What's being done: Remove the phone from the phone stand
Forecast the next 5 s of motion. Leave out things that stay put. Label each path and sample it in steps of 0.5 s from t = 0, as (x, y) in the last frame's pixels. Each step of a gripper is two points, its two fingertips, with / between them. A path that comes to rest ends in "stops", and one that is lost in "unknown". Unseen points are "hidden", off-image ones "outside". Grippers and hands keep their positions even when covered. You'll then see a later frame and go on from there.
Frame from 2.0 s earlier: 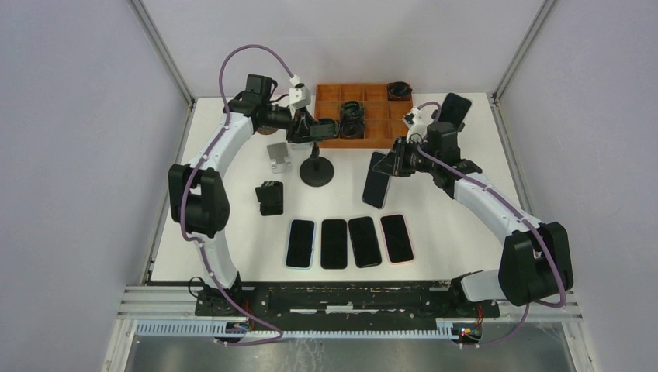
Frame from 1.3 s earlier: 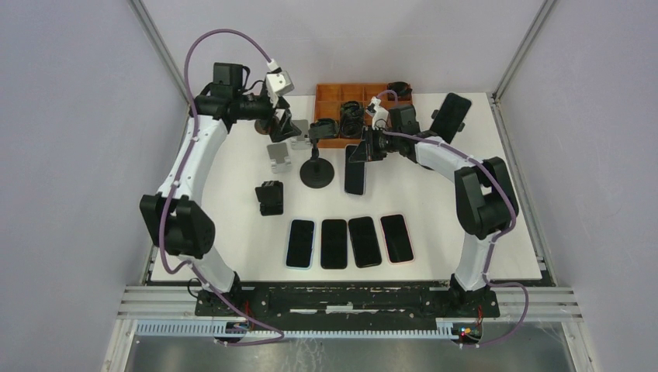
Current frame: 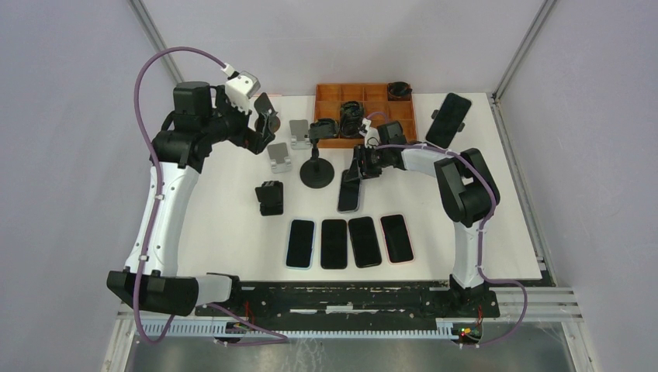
black phone with grey edge: (448, 120) (448, 120) (445, 123) (442, 122) (438, 121) (435, 120) (405, 131) (368, 158) (335, 177) (324, 185) (326, 190)
black round-base phone stand: (441, 136) (441, 136) (437, 142) (436, 144) (434, 146) (433, 147) (393, 154) (346, 180) (307, 198) (292, 204) (292, 207)
robot's left gripper: (248, 119)/(274, 135) (248, 125)/(274, 140) (248, 145)/(272, 159) (248, 148)/(272, 165) (252, 151)/(274, 170) (267, 154)/(284, 175) (299, 150)/(308, 179) (322, 160)/(324, 192) (329, 169)/(329, 194) (328, 186)/(327, 191) (328, 188)/(327, 193)
robot's right gripper: (348, 178)/(356, 178) (352, 160)/(370, 158) (414, 95)/(443, 98) (458, 103)/(485, 114) (438, 104)/(451, 110) (440, 110)/(443, 111) (423, 104)/(424, 105) (363, 148)/(362, 148) (325, 167)/(324, 166) (319, 167)/(316, 162) (323, 169)/(323, 168)

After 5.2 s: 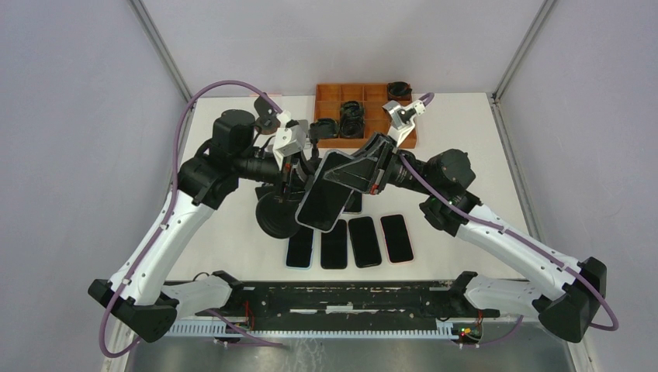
black phone with grey edge: (327, 191) (345, 162) (376, 130) (385, 164) (383, 186) stops
black round-base phone stand: (292, 208) (289, 203) (284, 214) (284, 211) (284, 211) (284, 211) (283, 209) (283, 207) (281, 209) (277, 217) (320, 199)
robot's left gripper: (328, 188)/(328, 193) (325, 189)/(324, 194) (318, 201)/(317, 207) (318, 196)/(317, 202) (318, 196)/(317, 202) (318, 196)/(317, 202) (319, 194)/(318, 200) (316, 194)/(316, 199) (313, 197)/(313, 202) (307, 191)/(307, 212) (308, 187)/(307, 222)
robot's right gripper: (325, 170)/(324, 168) (347, 131)/(347, 130) (376, 109)/(377, 108) (381, 168)/(384, 168) (377, 175)/(379, 175) (375, 174)/(389, 175) (375, 135)/(398, 129) (343, 201)/(347, 180) (312, 215)/(315, 202) (311, 212)/(311, 212) (330, 197)/(330, 197)

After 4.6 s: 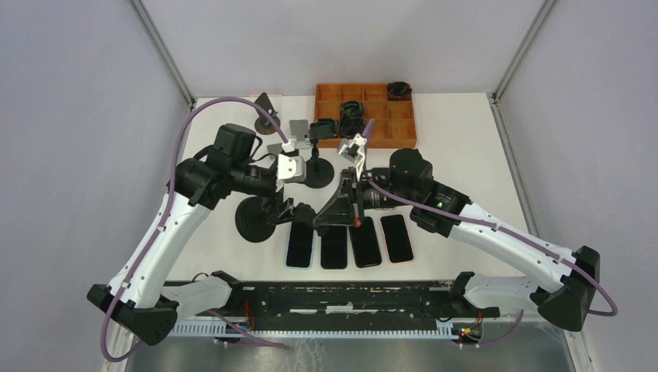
black round-base phone stand: (277, 219) (336, 191) (392, 155) (431, 143) (447, 141) (443, 132) (439, 127) stops
small black folding stand: (270, 197) (270, 197) (270, 197) (270, 197) (270, 197) (270, 197) (270, 197) (270, 198) (269, 206) (265, 218) (263, 225)
robot's left gripper: (307, 184)/(307, 218) (309, 182)/(308, 217) (295, 145)/(304, 174) (269, 136)/(286, 158) (253, 147)/(274, 163) (248, 145)/(271, 159) (240, 149)/(265, 158) (248, 171)/(271, 176) (248, 169)/(272, 175) (240, 177)/(266, 181) (237, 171)/(263, 175)
robot's right gripper: (314, 216)/(314, 216) (345, 190)/(345, 190) (399, 152)/(399, 152) (443, 131)/(443, 131) (449, 126)/(449, 126) (439, 115)/(462, 126) (449, 129)/(477, 140) (458, 183)/(487, 196) (465, 188)/(495, 199) (465, 182)/(495, 195) (449, 175)/(481, 179)

